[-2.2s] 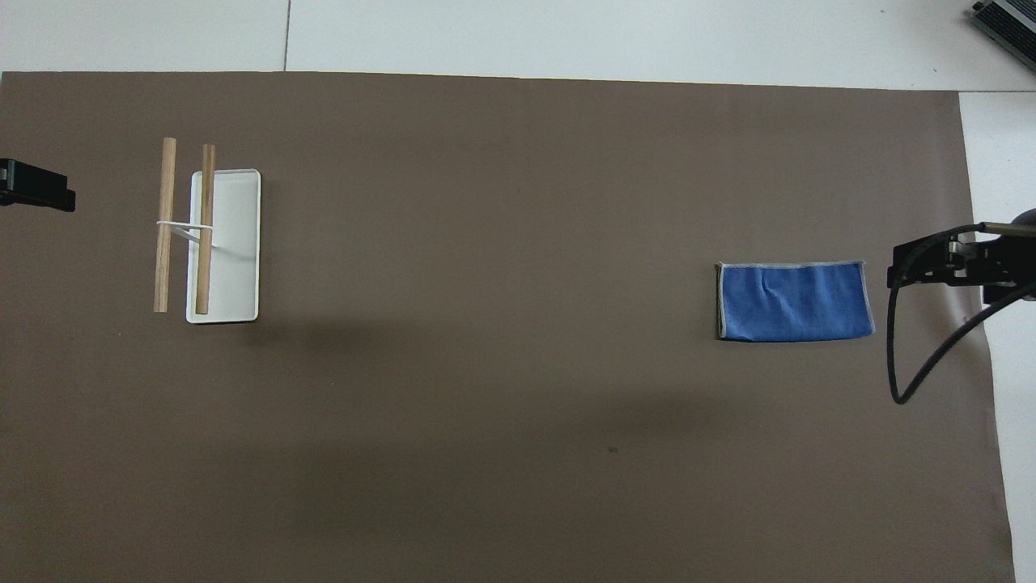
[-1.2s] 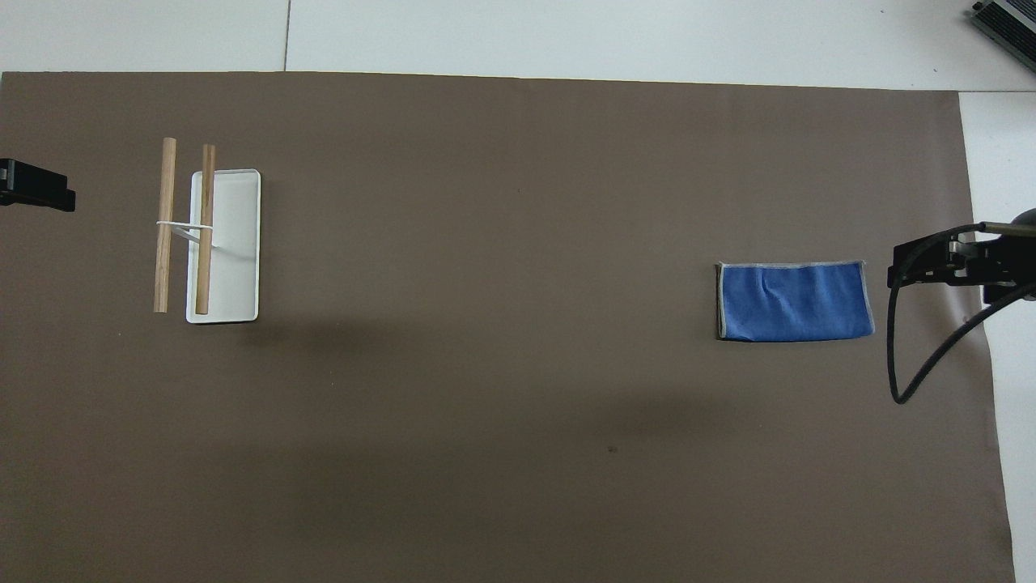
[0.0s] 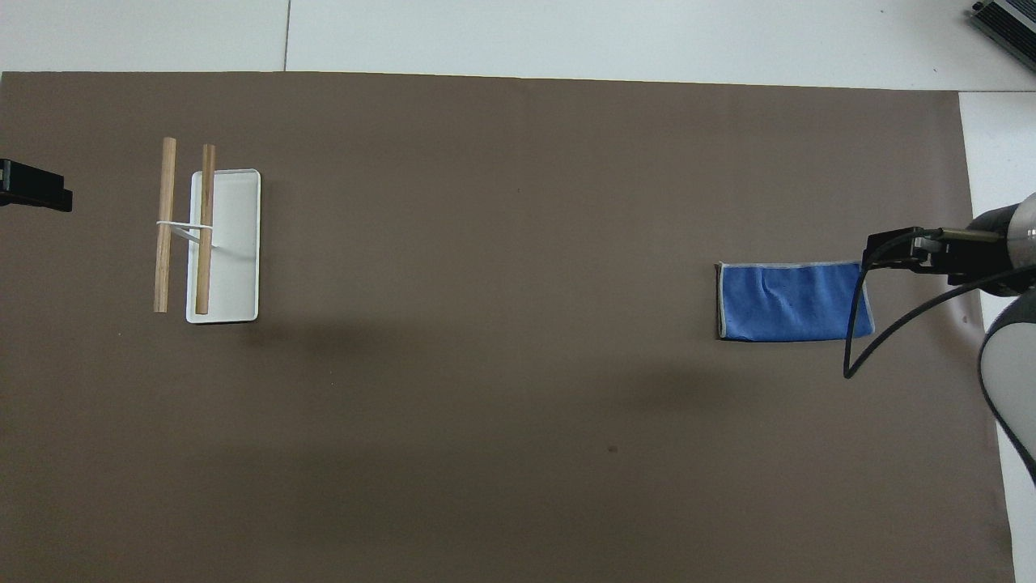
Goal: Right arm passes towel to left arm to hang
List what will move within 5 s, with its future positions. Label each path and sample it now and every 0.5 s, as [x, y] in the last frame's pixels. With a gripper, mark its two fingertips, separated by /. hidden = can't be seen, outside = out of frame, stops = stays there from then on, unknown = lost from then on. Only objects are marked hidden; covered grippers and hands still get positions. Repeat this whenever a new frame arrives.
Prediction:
blue towel: [795, 301] [795, 301] [795, 301] [795, 301] [795, 301] [794, 301] [793, 298] [792, 294] [774, 283] [742, 266] [691, 253]
robot's right gripper: [949, 277]/[867, 262] [921, 277]/[849, 263] [899, 275]/[833, 268] [864, 282]/[807, 277] [843, 284]/[789, 281] [830, 297]/[778, 294] [816, 295]/[789, 294] [805, 293]/[801, 293] [795, 278]/[789, 278] [747, 246]/[741, 245] [636, 245]/[631, 243]

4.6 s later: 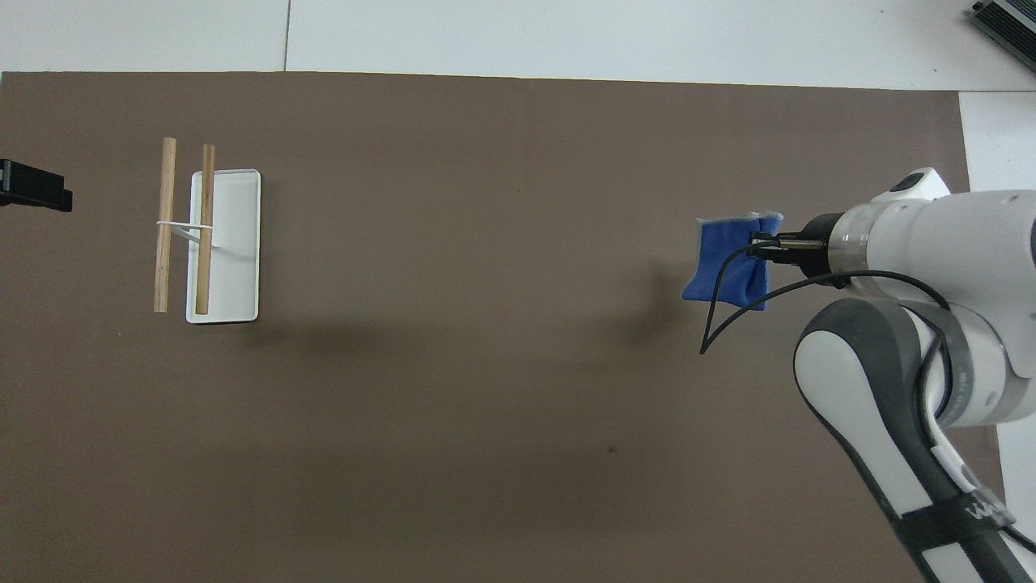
blue towel: [732, 261] [674, 250] [504, 268] [454, 246] [421, 227] [421, 227] [422, 230] [423, 236] [424, 240] stops
robot's left gripper: [62, 201]/outside [62, 201]/outside [65, 209]/outside [68, 212]/outside [160, 196]/[104, 240] [257, 158]/[229, 232] [342, 135]/[332, 218] [360, 144]/[353, 228] [374, 163]/[365, 235] [363, 183]/[347, 245] [374, 200]/[355, 262]
robot's right gripper: [720, 241]/[715, 240] [610, 254]/[606, 251] [543, 263]/[538, 259] [476, 243]/[473, 238] [466, 223]/[463, 217] [466, 225]/[464, 218] [465, 230]/[462, 224] stops

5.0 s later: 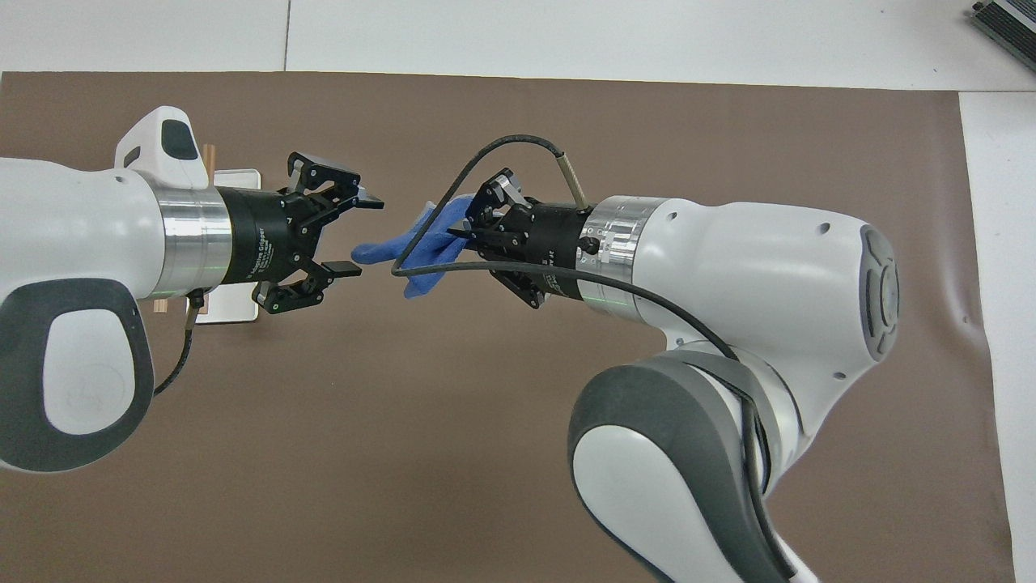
blue towel: [424, 245] [424, 245] [421, 247] [406, 249] [310, 224] [186, 231] [189, 230] [212, 215] [212, 207] [211, 204] [230, 202]
robot's left gripper: [376, 202]/[356, 264] [391, 225]/[373, 273] [374, 243]/[373, 245] [357, 228]/[356, 230] [275, 187]/[274, 189] [151, 199]/[150, 201] [164, 185]/[164, 186] [186, 164]/[186, 165] [174, 150]/[174, 151] [162, 145]/[162, 146] [201, 139]/[201, 140]
robot's right gripper: [464, 234]/[461, 228] [464, 234]/[461, 228] [463, 234]/[461, 228] [477, 262]/[458, 223] [620, 292]/[568, 233] [774, 296]/[701, 261] [866, 275]/[785, 259] [927, 266]/[840, 251] [954, 277]/[866, 260] stops

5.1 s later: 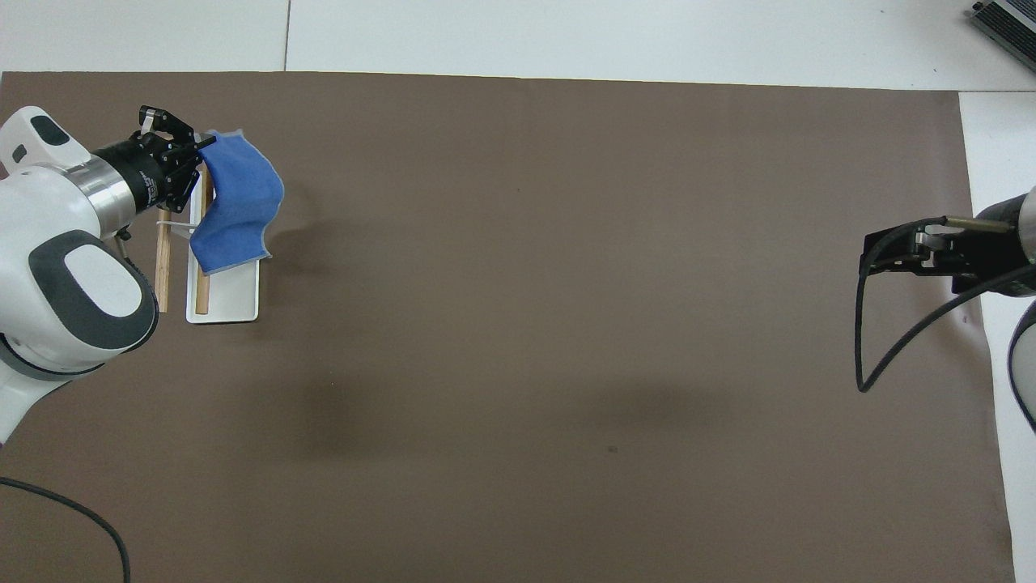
blue towel: [236, 201] [257, 165] [223, 159] [207, 160] [196, 166] [188, 175] [191, 185] [195, 190] stops
robot's left gripper: [210, 137]/[210, 139] [199, 131]/[199, 132] [136, 149]/[136, 150] [121, 157]/[121, 159] [106, 156]/[106, 158] [90, 184]/[90, 186] [122, 230]/[122, 231] [125, 233]/[124, 240] [117, 215]/[110, 242] [69, 183]/[58, 212] outside

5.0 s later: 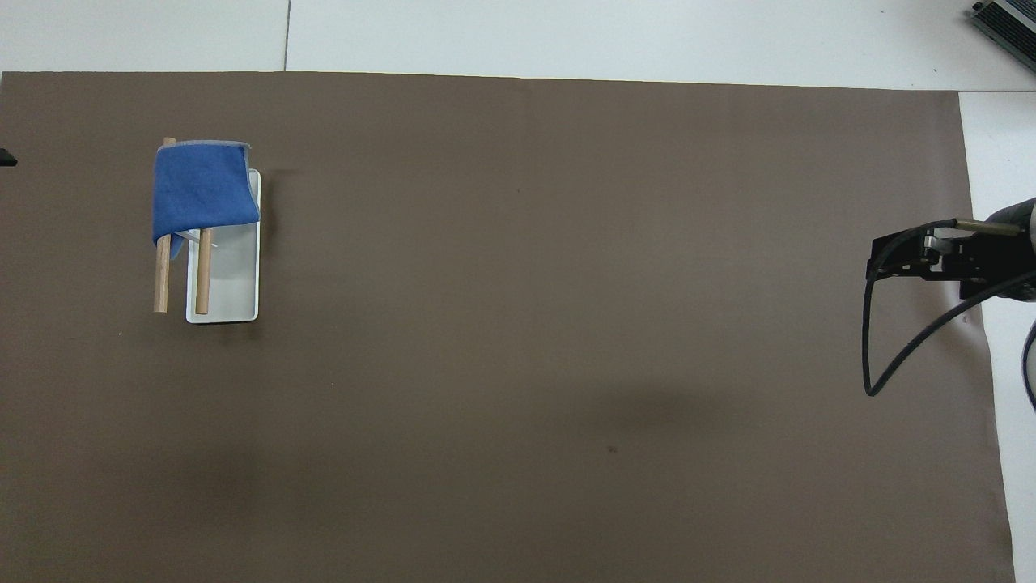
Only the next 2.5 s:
robot's left gripper: outside outside [35, 244]/outside [25, 228]/outside [31, 214]/outside [18, 193]/outside

